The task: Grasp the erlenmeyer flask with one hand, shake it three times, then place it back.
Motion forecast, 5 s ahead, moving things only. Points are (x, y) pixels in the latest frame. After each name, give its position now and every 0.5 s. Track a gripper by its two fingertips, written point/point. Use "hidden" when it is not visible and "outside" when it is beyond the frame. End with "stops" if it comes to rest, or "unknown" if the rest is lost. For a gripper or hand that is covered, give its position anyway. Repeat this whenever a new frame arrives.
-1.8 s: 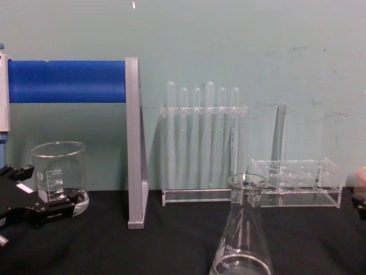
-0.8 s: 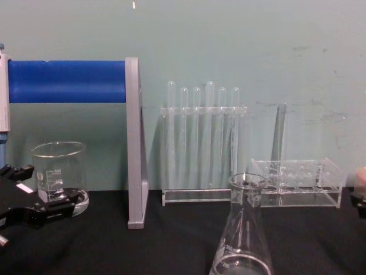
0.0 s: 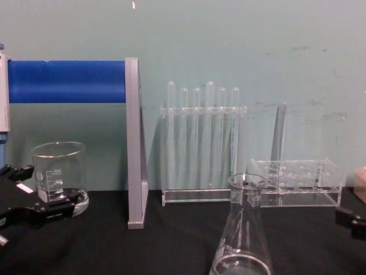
glass erlenmeyer flask: (243, 248) (243, 248) (243, 248) (243, 248) (243, 248) (243, 248) (243, 248) (243, 248) (243, 248) (244, 247) (263, 207)
robot's right gripper: (344, 218)/outside (311, 225)/(340, 197) (276, 223)/(301, 197) (249, 218)/(273, 193) (230, 214)/(255, 190) (225, 217)/(250, 192) (226, 217)/(251, 192) (226, 215)/(249, 193) (232, 209)/(244, 198) (232, 209)/(244, 198) (252, 177)/(266, 168)

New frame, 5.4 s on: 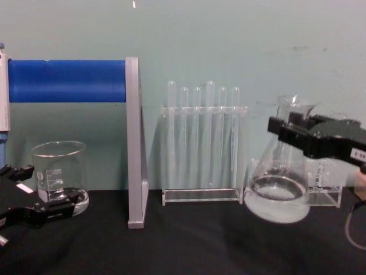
glass erlenmeyer flask: (283, 166) (281, 166) (265, 176) (276, 176) (286, 176) (297, 175) (276, 186) (243, 201) (220, 204) (244, 196) (275, 186)
robot's right gripper: (277, 127)/(294, 122) (287, 123)/(306, 119) (259, 134)/(278, 129) (186, 160)/(204, 149) (190, 156)/(207, 146) (294, 135)/(311, 130) (328, 134)/(346, 130) (236, 156)/(252, 148) (197, 165)/(213, 155) (273, 138)/(290, 133) (346, 129)/(364, 125)

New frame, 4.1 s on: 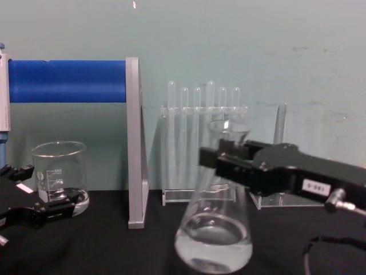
glass erlenmeyer flask: (218, 203) (250, 194) (281, 184) (302, 176) (279, 178) (256, 179) (272, 176) (297, 171) (288, 177) (258, 189) (235, 203)
robot's right gripper: (208, 159)/(224, 150) (296, 135)/(313, 130) (348, 129)/outside (282, 138)/(298, 133) (201, 159)/(216, 149) (226, 144)/(241, 136) (326, 120)/(343, 116) (336, 122)/(354, 119) (251, 140)/(267, 134) (225, 151)/(240, 143) (225, 157)/(240, 148)

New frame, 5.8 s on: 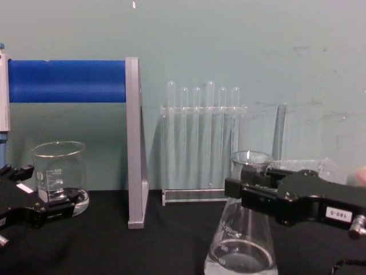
glass erlenmeyer flask: (244, 229) (243, 244) (241, 248) (240, 249) (239, 251) stops
robot's right gripper: (233, 188)/(246, 178) (232, 206)/(244, 195) (231, 210)/(243, 198) (230, 210)/(242, 198) (228, 213)/(240, 202) (227, 213)/(239, 202) (227, 214)/(239, 202) (226, 215)/(240, 202) (221, 222)/(246, 197) (220, 222)/(247, 197) (221, 225)/(248, 199)

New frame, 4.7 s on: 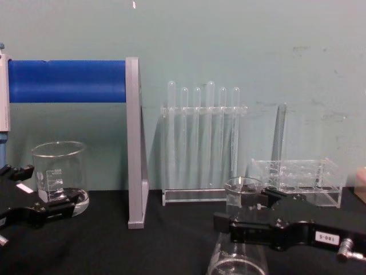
robot's right gripper: (220, 224)/(247, 198) (223, 226)/(249, 200) (260, 234)/(286, 208) (319, 202)/(354, 184) (327, 174)/outside (321, 210)/(360, 198) (320, 217)/(360, 205) stops

